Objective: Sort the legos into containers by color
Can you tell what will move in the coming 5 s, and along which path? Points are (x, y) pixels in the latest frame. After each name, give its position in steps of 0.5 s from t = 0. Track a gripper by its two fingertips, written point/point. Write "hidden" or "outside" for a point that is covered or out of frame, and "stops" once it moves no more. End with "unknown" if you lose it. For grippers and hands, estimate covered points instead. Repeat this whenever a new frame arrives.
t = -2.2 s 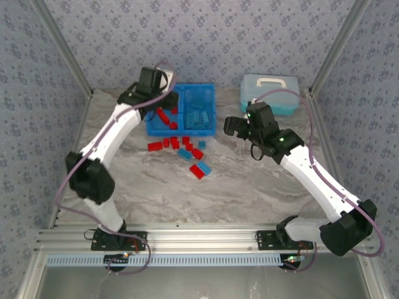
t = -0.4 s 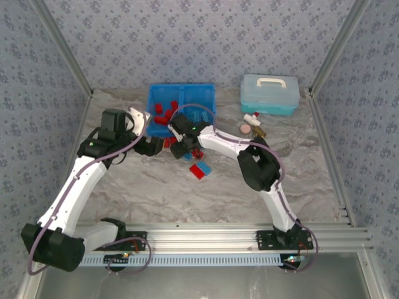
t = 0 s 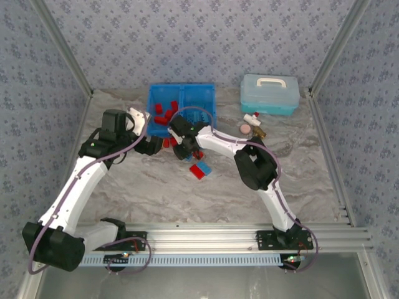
long blue lego brick: (185, 154) hidden hidden hidden hidden hidden (196, 118) stops
robot's left gripper: (139, 131)/(160, 140) (140, 131)/(161, 139) (141, 131)/(161, 139) (138, 128)/(159, 136) (136, 129)/(157, 138) (127, 131)/(149, 137) (135, 149)/(156, 145) (143, 148)/(163, 146) (149, 146)/(163, 145) (145, 144)/(158, 142) (149, 91)/(163, 89)
robot's right gripper: (181, 154)/(187, 150) (181, 161)/(188, 155) (185, 148)/(190, 145) (192, 98)/(198, 97) (190, 104)/(200, 102) (198, 112)/(213, 109) (195, 136)/(217, 131) (200, 141)/(222, 138) (202, 142)/(224, 139) stops

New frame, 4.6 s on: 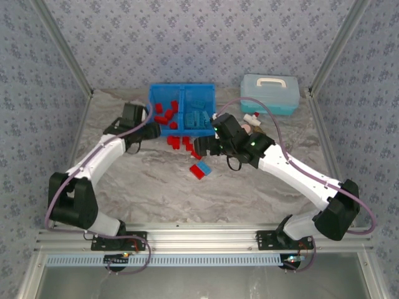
small red lego brick: (175, 145) (175, 145) (175, 145) (175, 145) hidden hidden hidden hidden (170, 110) stops
robot's left gripper: (143, 132)/(156, 130) (153, 93)/(165, 92) (152, 92)/(170, 90) (157, 126)/(174, 124) (169, 145)/(184, 144) (174, 145)/(180, 145) (172, 125)/(179, 125) (160, 87)/(167, 86) (161, 94)/(172, 93) (153, 113)/(165, 111) (162, 144)/(172, 144)
robot's right gripper: (199, 145)/(221, 141) (203, 147)/(227, 144) (213, 151)/(237, 150) (207, 152)/(231, 150) (207, 153)/(230, 152) (208, 154)/(232, 153) (209, 153)/(233, 153) (211, 152)/(235, 151) stops

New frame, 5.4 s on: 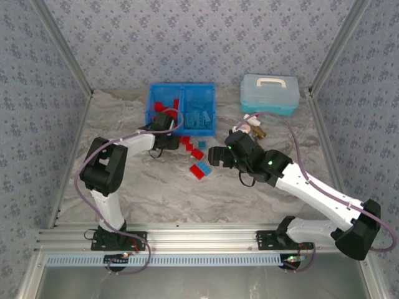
robot's left gripper: (166, 143)/(175, 143) (169, 141)/(174, 141) (164, 126)/(168, 126) (160, 89)/(164, 89) (161, 89)/(171, 89) (167, 123)/(177, 123) (182, 179)/(199, 177) (185, 172)/(204, 179) (189, 168)/(198, 174) (174, 129)/(185, 133) (156, 100)/(167, 99)
robot's right gripper: (214, 153)/(237, 154) (214, 153)/(238, 154) (214, 153)/(238, 154) (216, 153)/(240, 155) (220, 153)/(244, 155) (214, 154)/(237, 156) (214, 154)/(237, 156) (219, 155)/(242, 157) (221, 155)/(244, 159) stops

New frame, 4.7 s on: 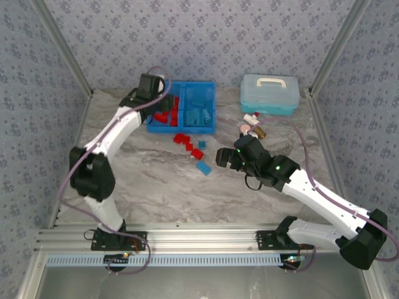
long blue lego brick: (203, 168) (203, 168) (203, 168) (204, 168) (204, 169) hidden hidden (195, 116) (195, 116) hidden hidden
robot's left gripper: (157, 101)/(169, 101) (155, 100)/(168, 98) (151, 95)/(169, 91) (134, 124)/(157, 129) (135, 146)/(157, 152) (139, 144)/(159, 149) (138, 142)/(159, 147) (139, 142)/(159, 147) stops
robot's right gripper: (221, 155)/(244, 159) (223, 154)/(246, 158) (214, 157)/(237, 157) (194, 167)/(211, 158) (199, 170)/(205, 166) (192, 135)/(198, 132) (187, 104)/(193, 103) (187, 100)/(200, 98) (198, 132)/(217, 135) (194, 141)/(210, 142) (200, 143)/(208, 144)

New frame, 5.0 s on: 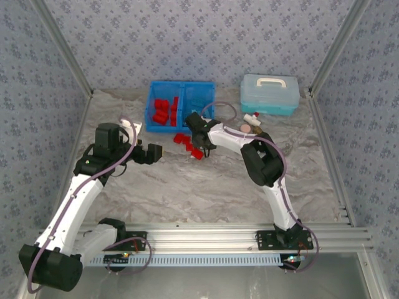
robot's left gripper: (142, 142)/(161, 148) (142, 142)/(161, 148) (139, 144)/(159, 150) (144, 148)/(166, 152) (182, 158)/(198, 152) (188, 159)/(203, 151) (190, 159)/(197, 156) (186, 142)/(193, 139) (164, 99)/(170, 97) (161, 99)/(173, 96) (169, 123)/(183, 121)
robot's right gripper: (200, 143)/(208, 144) (198, 125)/(204, 126) (193, 100)/(201, 101) (197, 93)/(215, 92) (236, 133)/(260, 134) (246, 139)/(272, 141) (247, 141)/(272, 144) (245, 140)/(270, 144) (245, 140)/(269, 146) (246, 141)/(270, 148) (239, 142)/(262, 148)

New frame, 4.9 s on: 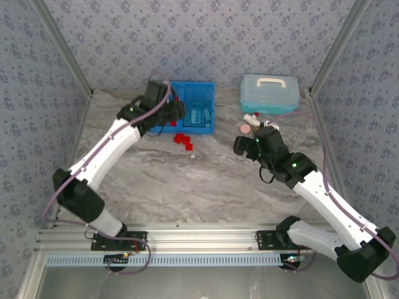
small red lego brick: (189, 147) hidden hidden hidden hidden hidden hidden (163, 102) stops
robot's left gripper: (165, 111)/(179, 109) (177, 152)/(195, 151) (186, 148)/(195, 148) (187, 142)/(193, 143) (161, 92)/(168, 90) (163, 100)/(174, 97) (162, 107)/(174, 105) (175, 149)/(187, 149) (181, 146)/(193, 146) (179, 141)/(191, 141) (184, 142)/(190, 142)
robot's right gripper: (240, 142)/(263, 148) (238, 142)/(261, 148) (240, 144)/(263, 150) (240, 144)/(263, 150) (239, 144)/(262, 150) (242, 144)/(264, 152) (238, 145)/(261, 152) (234, 146)/(257, 153) (237, 146)/(260, 153) stops

